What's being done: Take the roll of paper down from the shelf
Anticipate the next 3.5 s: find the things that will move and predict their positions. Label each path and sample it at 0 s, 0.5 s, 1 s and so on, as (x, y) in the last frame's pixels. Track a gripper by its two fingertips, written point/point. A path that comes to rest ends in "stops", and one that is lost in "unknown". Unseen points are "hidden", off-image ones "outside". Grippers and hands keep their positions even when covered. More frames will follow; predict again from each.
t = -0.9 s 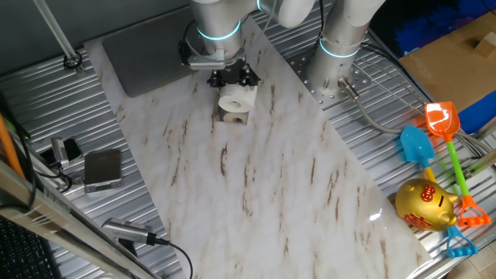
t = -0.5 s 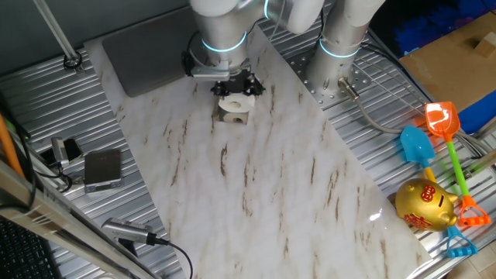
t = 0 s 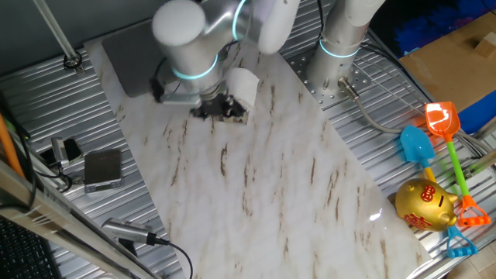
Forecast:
black two-finger gripper: (205, 119)/(236, 118) (204, 124)/(227, 124) (204, 130)/(218, 130) (203, 136)/(209, 136) (206, 136)/(211, 136) (199, 132)/(205, 132) (181, 122)/(186, 122) (162, 112)/(167, 112)

